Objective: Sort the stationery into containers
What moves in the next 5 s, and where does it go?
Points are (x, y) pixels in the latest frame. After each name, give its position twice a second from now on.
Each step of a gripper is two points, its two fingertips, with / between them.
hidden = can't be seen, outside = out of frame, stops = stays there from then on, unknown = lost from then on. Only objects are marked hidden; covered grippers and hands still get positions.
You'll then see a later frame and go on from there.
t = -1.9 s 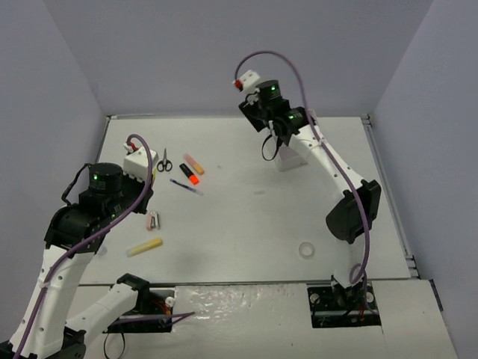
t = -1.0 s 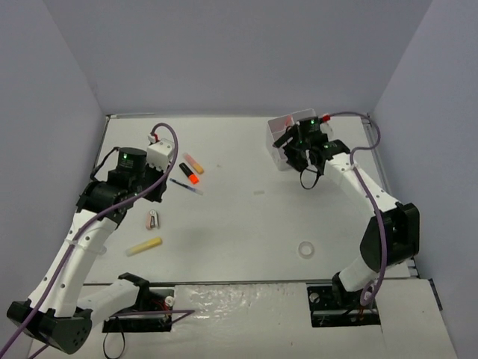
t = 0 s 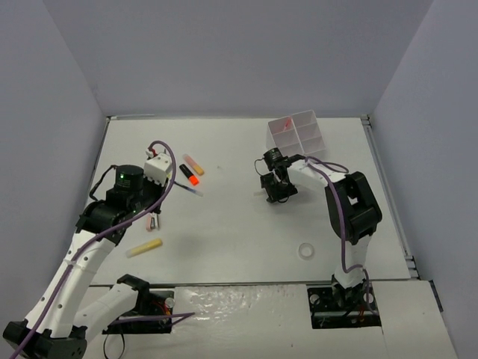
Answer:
thin yellow highlighter pen: (167, 182) (167, 183) (165, 184) (164, 182) (189, 180) (201, 174) (201, 171) (198, 172) stops
clear pen cap: (259, 192) (259, 192) (257, 192) hidden hidden hidden (195, 137) (192, 144) (191, 146) stops
robot's left gripper: (161, 193)/(163, 194) (159, 194)/(162, 195) (157, 193)/(159, 194) (160, 192)/(162, 193) (192, 185)/(194, 187) (204, 174)/(205, 175) (202, 173)/(203, 174) (198, 175)/(200, 176) stops
robot's right gripper: (263, 189)/(268, 200) (259, 186)/(264, 196) (258, 191)/(259, 194) (252, 177)/(255, 179) (237, 106)/(240, 106) (195, 128)/(198, 125) (193, 139)/(195, 136) (190, 147)/(192, 143) stops

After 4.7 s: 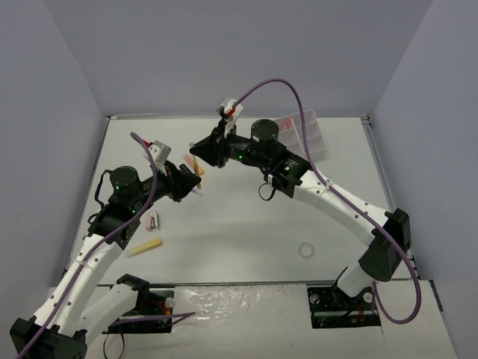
thin yellow highlighter pen: (196, 172) (195, 173) (193, 174) (191, 175) (188, 173) (185, 170) (183, 165) (180, 162) (177, 160) (178, 159) (181, 163)
clear pen cap: (192, 147) (191, 148) (190, 150) (189, 158) (186, 159) (182, 156) (180, 152) (176, 149) (173, 147) (173, 146) (178, 149)
robot's left gripper: (197, 175)/(199, 176) (196, 176)/(197, 177) (194, 177)/(196, 178) (192, 176)/(194, 177) (189, 182)/(192, 183) (188, 181)/(190, 183) (183, 169)/(186, 170) (185, 168)/(187, 169) (181, 166)/(183, 167) (180, 163)/(183, 164) (184, 169)/(186, 170)
robot's right gripper: (190, 150)/(193, 147) (190, 151)/(193, 148) (188, 153)/(191, 150) (189, 160)/(191, 156) (186, 170)/(189, 167) (184, 175)/(189, 170) (194, 170)/(207, 160) (180, 172)/(190, 161) (174, 170)/(182, 162) (173, 167)/(180, 158) (186, 144)/(194, 135)

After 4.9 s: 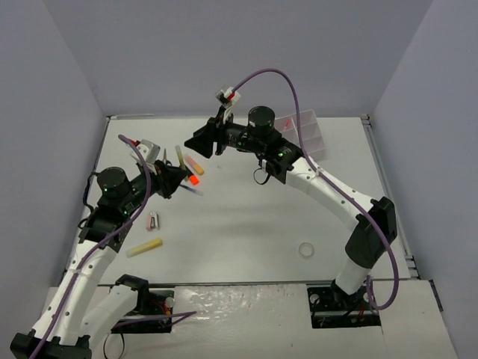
thin yellow highlighter pen: (182, 164) (178, 161) (174, 157) (173, 155) (178, 157) (179, 154) (245, 118) (291, 106) (288, 114) (285, 120) (282, 128)
clear pen cap: (178, 150) (176, 147) (175, 142) (175, 140) (177, 141) (176, 137) (247, 102) hidden hidden hidden hidden
robot's left gripper: (184, 169)/(186, 170) (183, 165)/(186, 166) (174, 166)/(177, 168) (171, 167)/(174, 168) (180, 164)/(183, 166) (183, 161)/(185, 163) (154, 157)/(182, 165) (140, 180)/(170, 188) (139, 190)/(168, 198) (142, 194)/(170, 201) (156, 172)/(177, 181)
robot's right gripper: (184, 145)/(192, 136) (198, 148)/(207, 136) (207, 149)/(220, 133) (209, 144)/(222, 129) (174, 158)/(184, 143) (169, 150)/(172, 145) (210, 119)/(214, 117) (289, 97)/(293, 98) (284, 112)/(287, 113) (276, 112)/(284, 113) (274, 105)/(287, 107)

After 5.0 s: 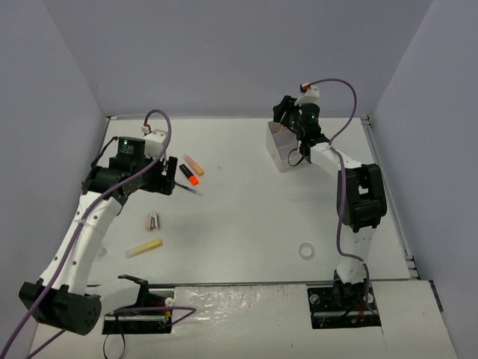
blue pen: (186, 187) (186, 187) (186, 187) (186, 187) (189, 185) (195, 180) (206, 155) (213, 134) (213, 136) (213, 137) (221, 132)
robot's left gripper: (152, 178)/(174, 184) (170, 170)/(173, 191) (183, 168)/(180, 188) (187, 180)/(184, 194) (188, 188)/(186, 195) (192, 191)/(191, 193) (214, 142)/(215, 143) (217, 132)/(218, 133) (215, 134)/(216, 135) stops
robot's right gripper: (275, 108)/(288, 110) (255, 103)/(269, 100) (258, 125)/(272, 122) (264, 127)/(279, 124) (270, 127)/(285, 125) (274, 128)/(289, 126) (243, 126)/(257, 118) (202, 134)/(210, 126) (209, 122)/(214, 117) (214, 111)/(220, 105) (208, 116)/(210, 114)

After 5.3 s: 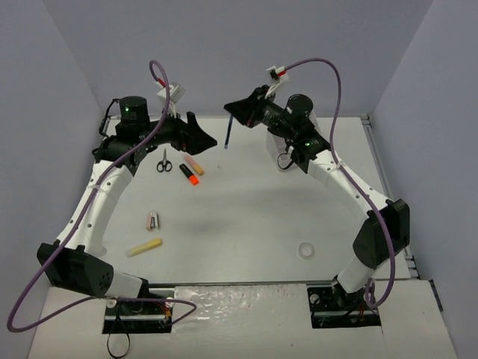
blue pen: (229, 126) (281, 106) (284, 111) (284, 111) hidden hidden hidden hidden hidden hidden hidden
robot's left gripper: (200, 133)/(217, 142) (161, 168)/(186, 175) (155, 187)/(179, 191) (154, 191)/(178, 195) (135, 200)/(160, 209) (140, 212)/(162, 220) (148, 221)/(158, 225) (150, 219)/(158, 222) (151, 166)/(159, 171) (158, 171)/(165, 179) (158, 169)/(165, 177)
robot's right gripper: (226, 106)/(229, 104) (286, 94)/(290, 95) (286, 94)/(289, 95) (278, 100)/(291, 101) (263, 97)/(279, 95) (254, 114)/(270, 111) (256, 116)/(272, 113) (257, 117)/(273, 114) (225, 120)/(238, 117) (156, 161)/(167, 156) (156, 167)/(168, 163)

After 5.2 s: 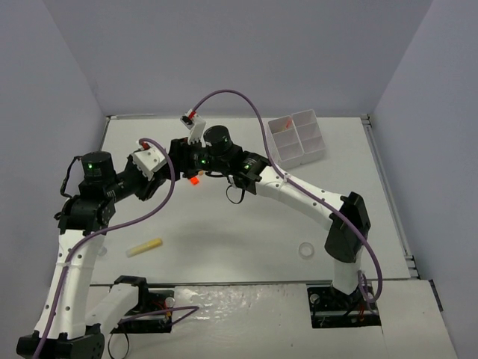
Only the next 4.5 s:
small pink stapler: hidden hidden hidden (242, 145) (295, 118) (287, 132) (287, 134) (288, 137) (281, 146) hidden
robot's left gripper: (158, 170)/(165, 178) (156, 172)/(162, 180) (145, 162)/(165, 186) (142, 170)/(167, 189) (132, 189)/(160, 202) (127, 192)/(156, 203) (125, 192)/(153, 204) (125, 193)/(153, 205) (127, 199)/(152, 215) (133, 217)/(144, 241)
robot's right gripper: (156, 173)/(167, 169) (151, 176)/(158, 173) (152, 180)/(159, 178) (245, 136)/(252, 138) (297, 112)/(303, 117) (288, 126)/(293, 132) (287, 125)/(291, 131) (292, 132)/(297, 138) (282, 121)/(298, 139) (271, 113)/(294, 127)

